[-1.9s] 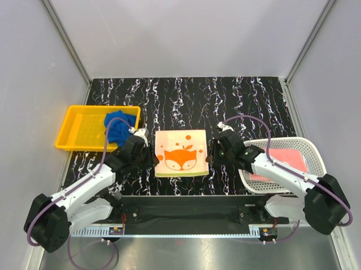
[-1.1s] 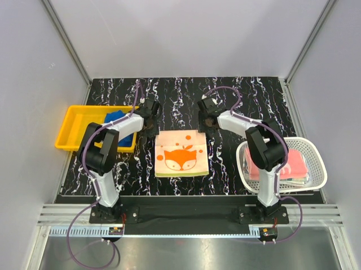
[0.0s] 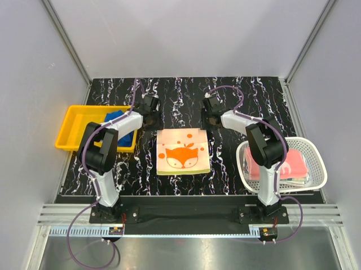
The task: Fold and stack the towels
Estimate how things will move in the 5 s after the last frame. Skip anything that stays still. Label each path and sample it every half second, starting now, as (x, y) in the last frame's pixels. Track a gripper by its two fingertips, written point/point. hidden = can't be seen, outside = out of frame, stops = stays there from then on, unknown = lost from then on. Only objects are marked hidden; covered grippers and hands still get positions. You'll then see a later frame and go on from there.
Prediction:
robot's left gripper: (153, 130)/(161, 129) (156, 131)/(160, 131) (158, 130)/(161, 130) (161, 124)/(161, 124) (162, 121)/(162, 121) (160, 128)/(160, 128) (158, 139)/(158, 139) (160, 146)/(160, 146) (159, 150)/(159, 150) (156, 156)/(159, 156) (164, 148)/(165, 148)
robot's right gripper: (202, 129)/(206, 129) (203, 128)/(206, 128) (205, 128)/(205, 128) (207, 127)/(207, 127) (207, 119)/(207, 119) (210, 129)/(210, 129) (208, 142)/(208, 142) (210, 149)/(210, 149) (210, 156)/(210, 156) (210, 162)/(213, 162) (208, 157)/(211, 158)

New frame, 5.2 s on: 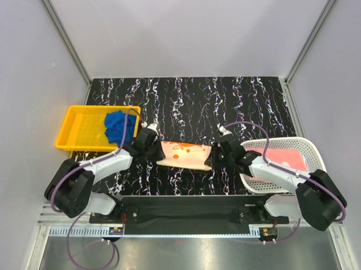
peach fox-print towel: (185, 156) (183, 157) (183, 157) (181, 157) (179, 157) (189, 157) (220, 159) (242, 161) (253, 161) (263, 158) (265, 158)
robot's left gripper: (164, 156)/(165, 156) (158, 159)/(162, 159) (190, 148)/(201, 149) (195, 158)/(208, 159) (198, 158)/(204, 158) (203, 159)/(203, 159) (236, 154)/(236, 154) (259, 152)/(259, 152) (273, 151)/(273, 151) (279, 148)/(279, 148) (281, 146)/(281, 146)
robot's right gripper: (205, 163)/(208, 164) (208, 168)/(211, 168) (238, 130)/(247, 132) (256, 135)/(266, 136) (255, 138)/(264, 139) (256, 139)/(266, 139) (266, 135)/(275, 136) (280, 132)/(289, 132) (293, 133)/(303, 134) (299, 134)/(308, 134) (301, 134)/(310, 134)

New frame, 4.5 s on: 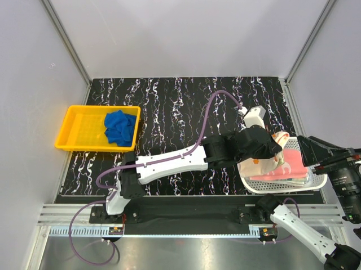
peach fox-print towel: (263, 158) (265, 157) (267, 157) (269, 156) (270, 156) (275, 158) (279, 165) (281, 167) (284, 169) (292, 171) (294, 171)
robot's left gripper: (280, 148)/(280, 148) (281, 146)/(281, 146) (282, 148)/(282, 148) (281, 147)/(281, 147) (281, 147)/(281, 147) (296, 145)/(296, 145) (282, 159)/(282, 159) (287, 160)/(298, 161) (286, 161)/(295, 163) (295, 172)/(304, 176) (264, 159)/(273, 160)
robot's right gripper: (299, 134)/(308, 134) (301, 134)/(310, 134) (301, 134)/(310, 134) (301, 134)/(310, 134) (300, 134)/(310, 135) (299, 135)/(309, 135) (300, 140)/(310, 141) (295, 140)/(305, 141) (293, 139)/(303, 140) (291, 137)/(301, 139) (285, 136)/(296, 139)

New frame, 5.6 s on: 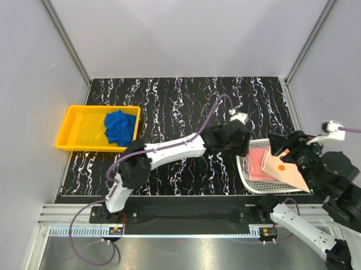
blue towel: (120, 128) (120, 128) (120, 128) (120, 128) (132, 122) (157, 137) (171, 161) (193, 181) (199, 185) stops
robot's left gripper: (236, 148)/(248, 151) (138, 115)/(152, 110) (114, 133)/(125, 128) (122, 129)/(122, 129) (144, 101)/(144, 101) (201, 141)/(201, 141) (215, 184)/(215, 184) (230, 203)/(233, 208) (174, 166)/(185, 165) (155, 171)/(164, 169) (160, 172)/(169, 170)
robot's right gripper: (268, 133)/(281, 135) (215, 125)/(228, 125) (198, 129)/(209, 129) (198, 132)/(209, 131) (204, 122)/(216, 121) (222, 113)/(235, 114) (214, 122)/(225, 123) (196, 135)/(204, 135) (186, 139)/(194, 138) (179, 147)/(185, 145) (183, 147)/(183, 147)

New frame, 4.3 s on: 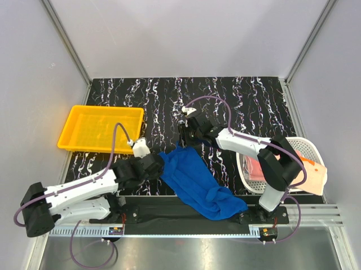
blue towel: (199, 185) (199, 185) (199, 184) (199, 184) (199, 183) (199, 183) (199, 183) (199, 182) (194, 175) (192, 135) (187, 104)
robot's left gripper: (152, 170)/(161, 168) (159, 170)/(168, 168) (163, 174)/(171, 172) (163, 175)/(169, 174) (162, 176)/(169, 175) (161, 178)/(167, 178) (163, 179)/(165, 179) (161, 176)/(161, 176) (155, 151)/(155, 151) (151, 85)/(151, 85) (149, 57)/(149, 57)
robot's right gripper: (179, 145)/(187, 143) (181, 149)/(183, 148) (184, 141)/(184, 141) (188, 139)/(188, 139) (190, 139)/(190, 139) (190, 138)/(190, 138) (190, 138)/(190, 138) (191, 137)/(191, 137) (196, 123)/(196, 123) (214, 75)/(214, 75) (215, 47)/(215, 47)

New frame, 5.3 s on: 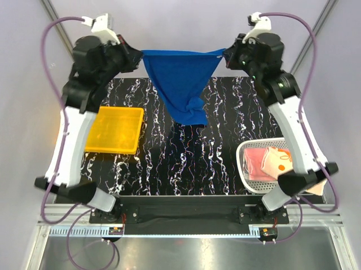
blue towel: (183, 83) (185, 93) (182, 101) (180, 108) (179, 104) (182, 104) (184, 112) (182, 124) (184, 114) (187, 111) (187, 115)
robot's left gripper: (141, 52)/(141, 52) (129, 62)/(129, 62) (118, 55)/(118, 55) (146, 54)/(146, 54) (133, 51)/(133, 51) (122, 59)/(122, 59) (115, 45)/(115, 45) (151, 47)/(151, 47) (157, 62)/(157, 62) (157, 89)/(157, 89) (159, 103)/(159, 103)
robot's right gripper: (224, 52)/(224, 52) (242, 50)/(242, 50) (250, 46)/(250, 46) (211, 56)/(211, 56) (224, 47)/(224, 47) (241, 53)/(241, 53) (255, 42)/(255, 42) (215, 51)/(215, 51) (217, 59)/(217, 59) (213, 86)/(213, 86) (214, 103)/(214, 103)

